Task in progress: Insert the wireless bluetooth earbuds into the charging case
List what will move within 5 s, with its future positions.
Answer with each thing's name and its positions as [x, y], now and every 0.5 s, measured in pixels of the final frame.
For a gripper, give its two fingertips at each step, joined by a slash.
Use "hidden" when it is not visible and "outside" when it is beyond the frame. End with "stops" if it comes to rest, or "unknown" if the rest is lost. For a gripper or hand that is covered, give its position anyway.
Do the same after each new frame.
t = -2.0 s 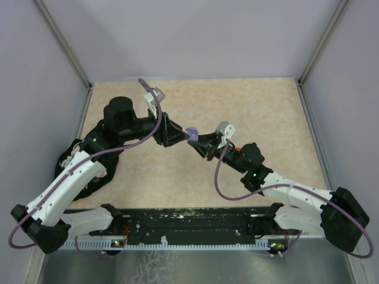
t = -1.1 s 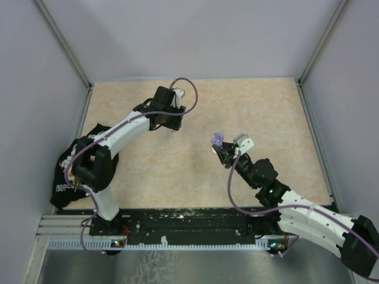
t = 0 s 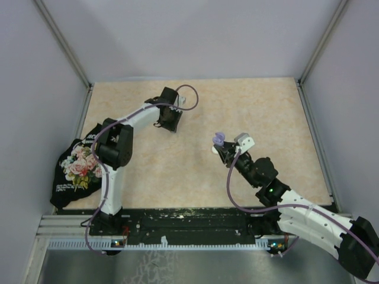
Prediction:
purple charging case: [219, 140] [216, 141] [214, 143] [214, 143] [214, 143] [214, 143] [213, 143] [213, 144] [212, 145] [208, 144] [200, 135]
purple earbud: [174, 131] hidden hidden hidden [171, 136] [169, 149] [169, 155] [169, 155] [170, 151] [170, 144] hidden
robot's left gripper: [172, 130]/[176, 132] [169, 142]/[170, 143] [170, 138]/[174, 139] [172, 126]/[176, 128] [173, 130]/[175, 131] [170, 151]/[173, 152] [169, 153]/[173, 155] [168, 153]/[173, 155] [170, 153]/[172, 153] [172, 136]/[174, 137] [177, 117]/[179, 118]
robot's right gripper: [216, 143]/[220, 141] [214, 145]/[217, 143] [212, 147]/[215, 144] [212, 147]/[215, 144] [211, 148]/[215, 145] [212, 147]/[215, 145] [211, 148]/[214, 145] [210, 149]/[214, 146] [210, 149]/[213, 146] [206, 149]/[209, 146] [196, 138]/[199, 135]

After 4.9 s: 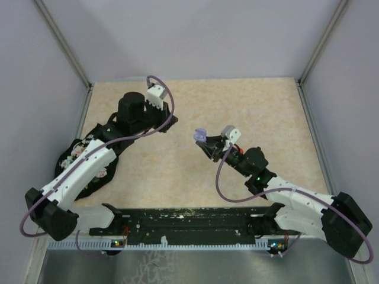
purple charging case: [200, 135] [196, 130] [196, 129] [194, 129] [194, 129] [193, 130] [193, 131] [193, 130] [194, 128] stops
purple earbud: hidden [186, 122] [189, 124] [191, 126] [191, 126] [190, 128] [190, 130] [190, 131] [191, 129] stops
robot's left gripper: [176, 118]/[177, 119] [186, 119]/[187, 120] [189, 123]/[190, 125] [191, 125]/[192, 127] [192, 125]/[192, 127] [191, 127]/[191, 129] [189, 130]/[190, 132] [189, 129]/[191, 136] [177, 122]/[186, 134] [182, 124]/[191, 133] [182, 120]/[192, 127]
robot's right gripper: [198, 140]/[200, 137] [192, 135]/[195, 131] [191, 133]/[194, 130] [189, 135]/[192, 131] [189, 135]/[191, 131] [189, 135]/[191, 132] [188, 136]/[191, 132] [189, 135]/[191, 131] [190, 132]/[193, 129] stops

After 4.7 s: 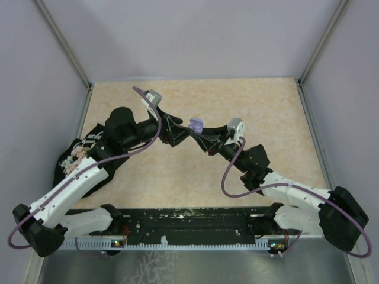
purple charging case: [195, 126] [196, 126] [197, 126] [196, 130] [191, 133] [193, 135] [203, 141] hidden hidden hidden [224, 159]
purple earbud: [192, 127] [193, 127] [194, 128] [193, 131] [189, 135] hidden hidden hidden hidden hidden hidden
robot's left gripper: [183, 121]/[194, 130] [180, 121]/[189, 126] [176, 120]/[187, 128] [177, 119]/[183, 129] [188, 123]/[190, 129] [191, 127]/[188, 135] [176, 124]/[184, 131] [140, 137]/[158, 138] [131, 140]/[150, 139] [128, 139]/[147, 138] [115, 135]/[136, 135]
robot's right gripper: [191, 131]/[194, 127] [192, 130]/[195, 127] [194, 130]/[197, 126] [191, 136]/[193, 132] [187, 138]/[188, 134] [186, 138]/[187, 134] [196, 144]/[199, 142] [218, 156]/[221, 157] [219, 162]/[224, 163] [222, 158]/[235, 161] [247, 144]/[267, 145]

